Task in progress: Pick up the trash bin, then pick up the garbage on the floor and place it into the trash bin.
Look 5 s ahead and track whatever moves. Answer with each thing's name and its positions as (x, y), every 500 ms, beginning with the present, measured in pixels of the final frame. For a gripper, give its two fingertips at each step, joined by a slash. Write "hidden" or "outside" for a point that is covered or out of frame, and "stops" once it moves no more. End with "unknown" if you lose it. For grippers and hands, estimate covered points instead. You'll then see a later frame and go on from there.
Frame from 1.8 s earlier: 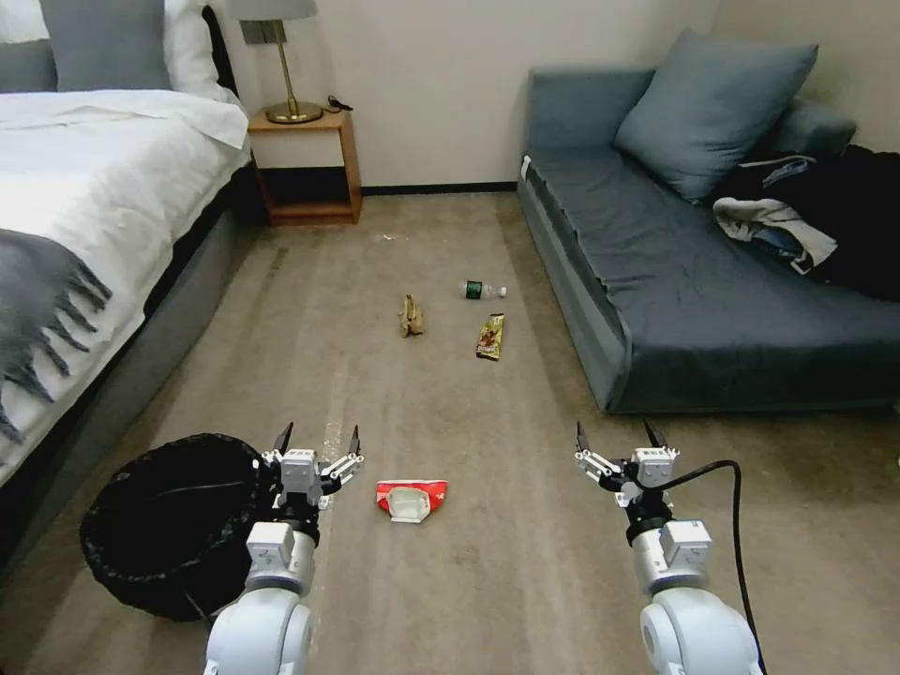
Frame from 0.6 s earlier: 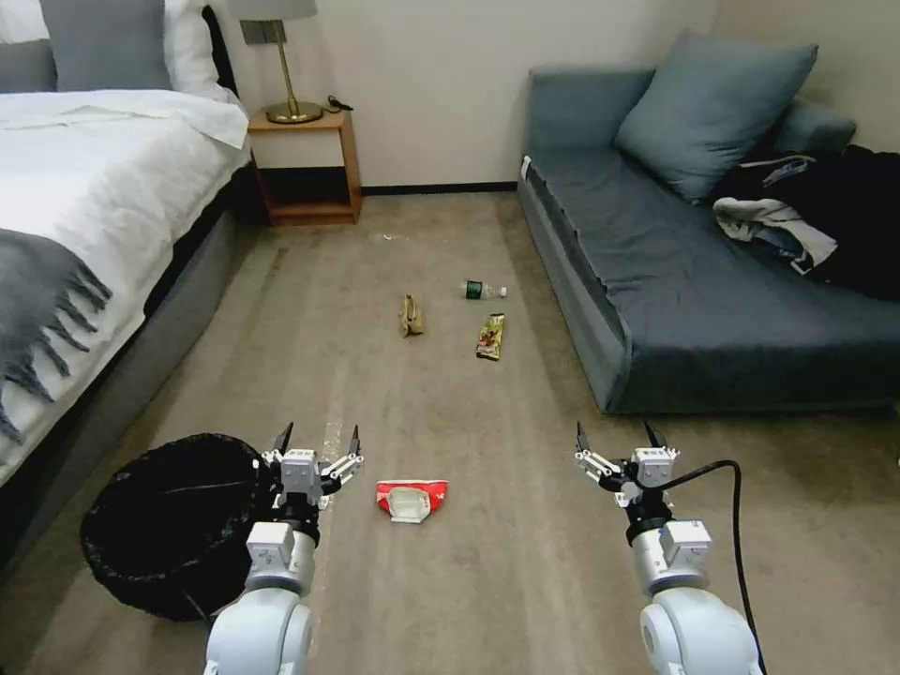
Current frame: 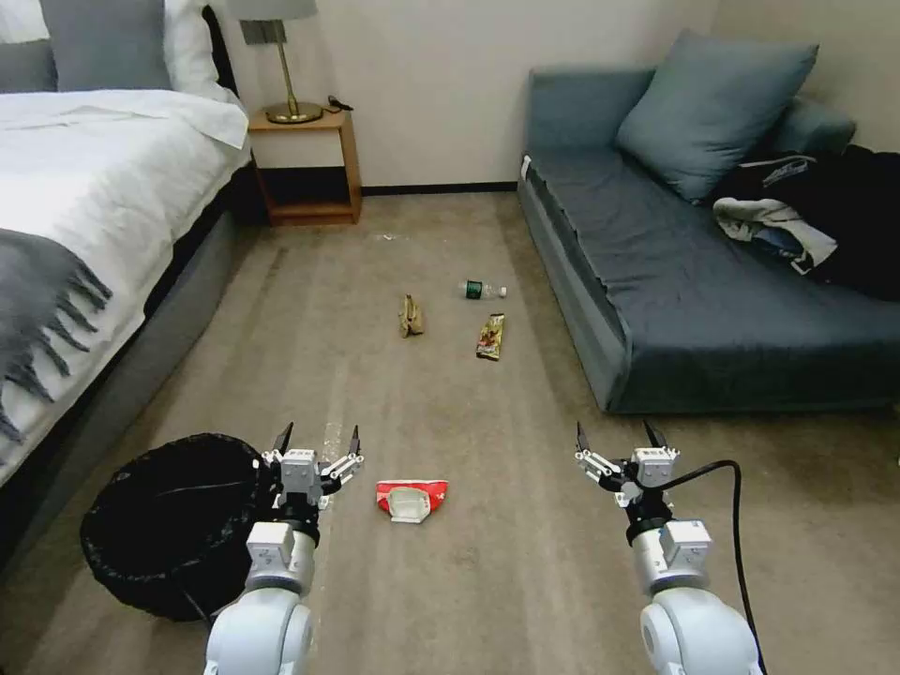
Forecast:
robot's left gripper: (294, 427)/(357, 429) (294, 427)/(357, 429) (293, 426)/(356, 428) (126, 361)/(216, 341) (145, 360)/(237, 348) (144, 393)/(214, 370) (85, 477)/(157, 449) (57, 514)/(138, 489) (90, 528)/(161, 503) (93, 544)/(162, 522) (106, 550)/(140, 539)
robot's right gripper: (646, 423)/(580, 425) (646, 423)/(580, 425) (646, 422)/(580, 425) (676, 377)/(592, 378) (686, 361)/(599, 364) (674, 351)/(590, 363) stops

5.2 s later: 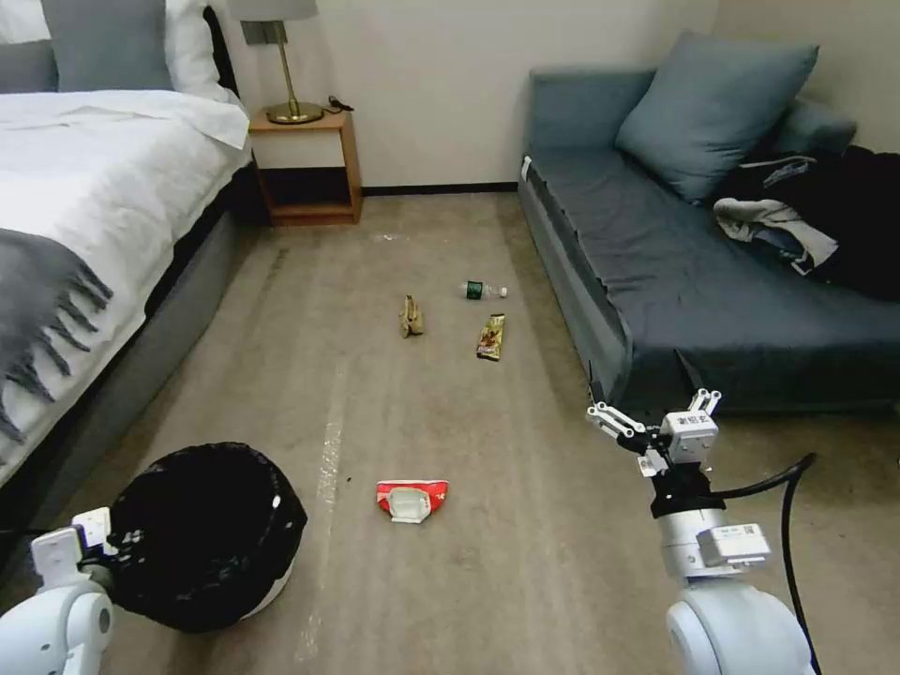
trash bin with black liner: (205, 536) (213, 477) (207, 408) (187, 411) (166, 429) (149, 447) stops
red and white packet: (411, 499) (411, 499) (411, 499) (411, 499) (410, 504) (409, 520) (407, 543) (406, 561) (406, 567) stops
yellow snack wrapper: (491, 337) (491, 337) (491, 337) (491, 337) (491, 340) (491, 348) (492, 358) (493, 367) stops
brown paper bag: (411, 316) (411, 316) (411, 316) (411, 316) (410, 319) (409, 327) (409, 336) (408, 343) stops
robot's left gripper: (122, 535)/(140, 529) (135, 477)/(138, 475) (126, 430)/(129, 427) (109, 433)/(111, 431) (68, 468)/(71, 465) stops
robot's right gripper: (678, 354)/(593, 366) (678, 356)/(596, 365) (637, 372)/(563, 385) (623, 378)/(552, 393) (623, 376)/(551, 394) (622, 376)/(550, 394) (596, 383)/(529, 405) (503, 433)/(452, 467) (436, 503)/(410, 557) (430, 532)/(403, 582) (420, 554)/(404, 582)

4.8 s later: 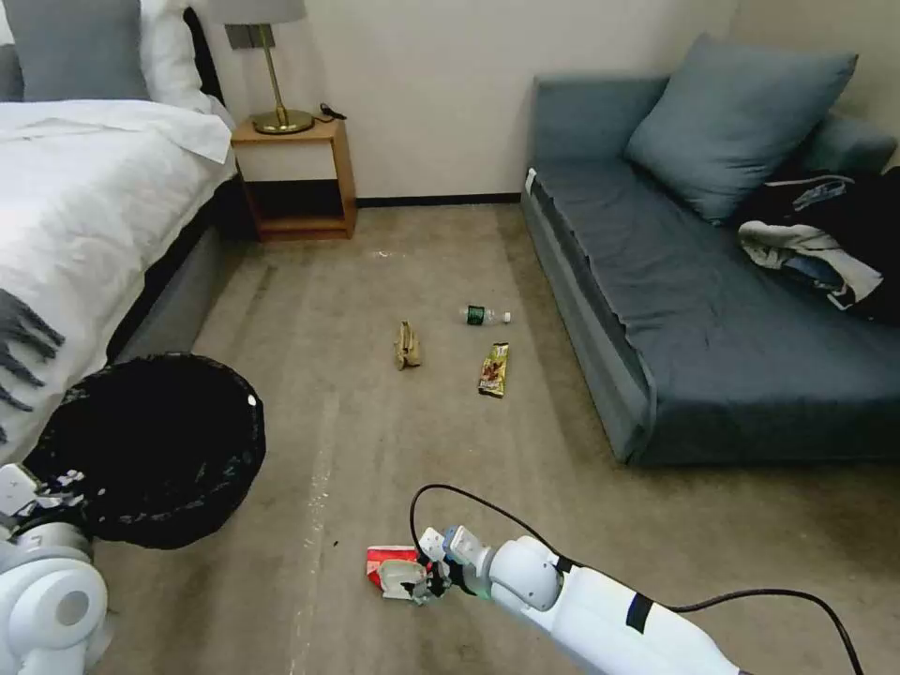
trash bin with black liner: (145, 451) (145, 451) (146, 451) (162, 451) (177, 451) (193, 451) (180, 456) (160, 460) (157, 463) stops
red and white packet: (406, 570) (406, 570) (406, 570) (330, 519) (255, 468) (179, 418) (188, 463) (187, 498) (184, 501) stops
yellow snack wrapper: (494, 370) (494, 370) (494, 370) (494, 370) (494, 370) (494, 370) (494, 370) (494, 370) (494, 371) (494, 376) (495, 388)
robot's left gripper: (66, 472)/(69, 469) (67, 471)/(70, 469) (71, 471)/(74, 469) (103, 477)/(105, 474) (108, 473)/(111, 471) (114, 468)/(117, 466) (102, 471)/(105, 468) (78, 476)/(81, 474) stops
robot's right gripper: (425, 545)/(403, 585) (419, 556)/(410, 569) (416, 557)/(416, 558) (405, 403)/(405, 403) (221, 426)/(221, 427) (220, 434)/(218, 436) (233, 407)/(196, 439) (454, 364)/(404, 397) (504, 398)/(453, 424) (497, 408)/(446, 436) (492, 410)/(441, 439)

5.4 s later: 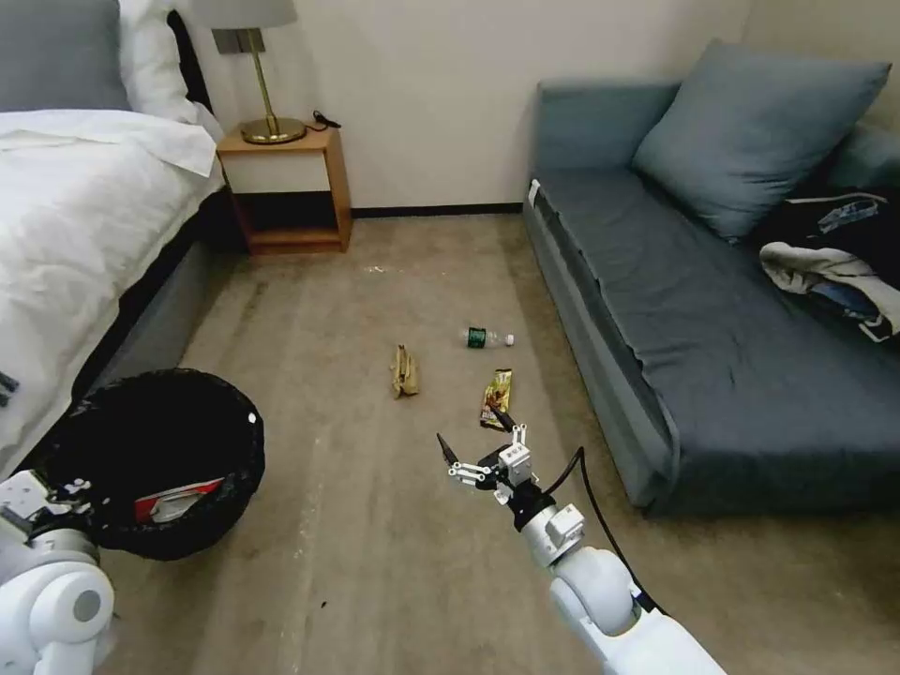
trash bin with black liner: (149, 464) (146, 462) (147, 460) (150, 458) (151, 458) (152, 458) (153, 457) (154, 457) (156, 459) (164, 460) (170, 461)
yellow snack wrapper: (496, 399) (498, 417) (501, 448) (507, 493) (510, 524) (510, 524) (510, 523) (510, 523) (508, 518) (485, 480) (373, 432)
brown paper bag: (404, 373) (402, 388) (399, 416) (396, 454) (394, 481) stops
robot's left gripper: (70, 479)/(73, 477) (66, 476)/(70, 474) (67, 476)/(70, 474) (67, 475)/(70, 473) (66, 476)/(70, 474) (66, 474)/(70, 471) (68, 473)/(71, 470) (67, 473)/(71, 471) (70, 474)/(73, 472) (82, 477)/(86, 474) (88, 481)/(92, 478)
robot's right gripper: (490, 407)/(440, 437) (488, 406)/(438, 435) (491, 406)/(441, 435) (491, 406)/(441, 435) (499, 414)/(449, 437) (527, 489)/(482, 502) (533, 499)/(491, 503) (528, 503)/(509, 507) (523, 508)/(523, 508) (505, 436)/(505, 436) (349, 363)/(349, 363)

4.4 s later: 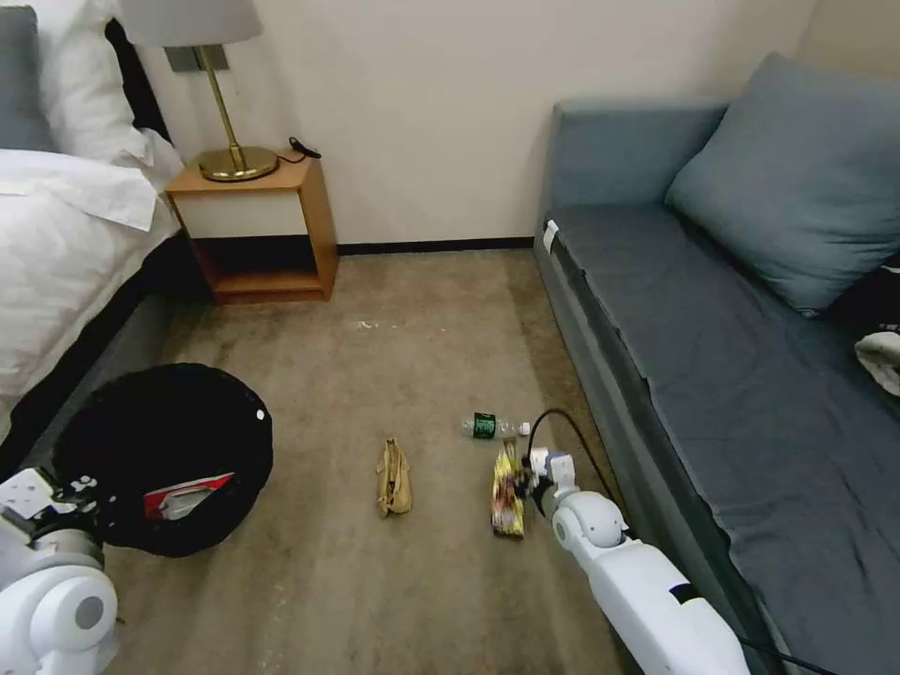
red and white packet: (187, 496) (189, 498) (192, 500) (193, 500) (194, 498) (187, 495) (167, 497) (166, 500) (170, 499) stops
yellow snack wrapper: (508, 489) (395, 442) (283, 394) (237, 409) (236, 464) (229, 458) (215, 459) (215, 462) (218, 459) stops
brown paper bag: (394, 480) (394, 480) (394, 480) (394, 480) (394, 480) (394, 480) (394, 480) (393, 483) (392, 503) (390, 529) (386, 564)
robot's right gripper: (514, 461)/(514, 461) (392, 368)/(392, 368) (258, 358)/(257, 358) (242, 384)/(242, 384) (220, 399)/(200, 410) (370, 341)/(322, 363) (475, 391)/(424, 412) (477, 401)/(425, 420) (472, 402)/(421, 421) stops

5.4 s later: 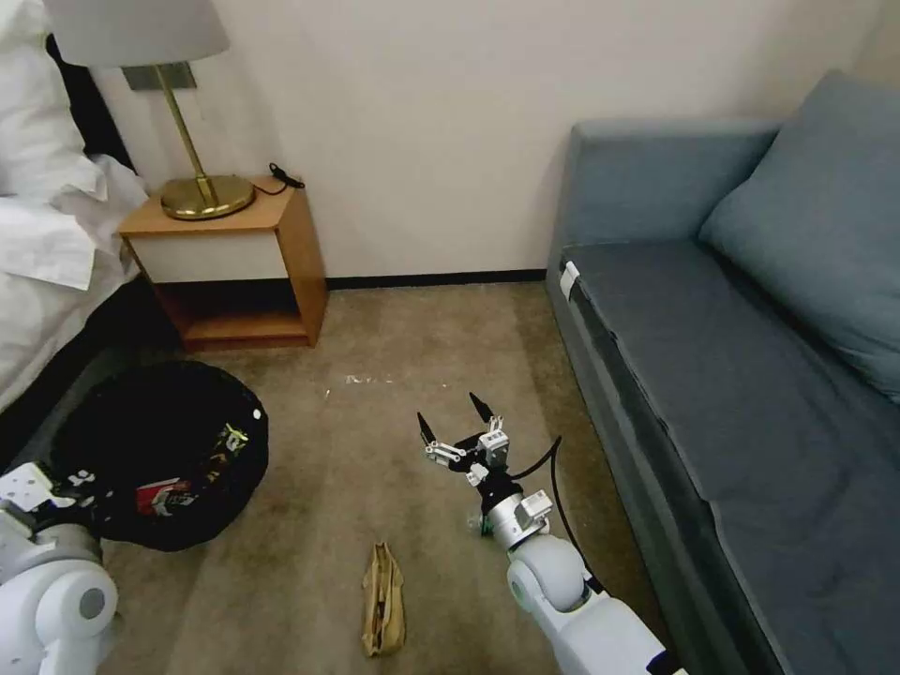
trash bin with black liner: (159, 456) (164, 457) (161, 458) (157, 457) (155, 457) (155, 457) (156, 456) (157, 457) (160, 463) (163, 470) (167, 477)
red and white packet: (174, 496) (178, 496) (174, 499) (172, 497) (170, 497) (169, 498) (171, 498) (173, 498) (172, 503) (171, 510) (170, 516)
yellow snack wrapper: (222, 457) (226, 458) (223, 460) (220, 458) (219, 458) (218, 458) (219, 457) (220, 457) (221, 462) (222, 469) (222, 475)
brown paper bag: (382, 602) (377, 636) (375, 643) (375, 643) (375, 643) (375, 643) (375, 643) (375, 643) (339, 580) (294, 503) (248, 425)
robot's left gripper: (74, 468)/(77, 466) (77, 469)/(80, 467) (77, 471)/(81, 469) (71, 471)/(74, 469) (69, 473)/(72, 471) (66, 473)/(69, 471) (69, 474)/(72, 472) (72, 474)/(75, 471) (74, 474)/(77, 472) (80, 484)/(83, 482) (81, 489)/(84, 487)
robot's right gripper: (471, 396)/(421, 416) (471, 395)/(420, 415) (460, 392)/(409, 411) (437, 451)/(391, 471) (423, 543)/(373, 569) (391, 587)/(341, 619) (393, 588)/(350, 618) (382, 595)/(366, 607) (377, 591)/(377, 592) (372, 440)/(371, 440) (289, 364)/(289, 364)

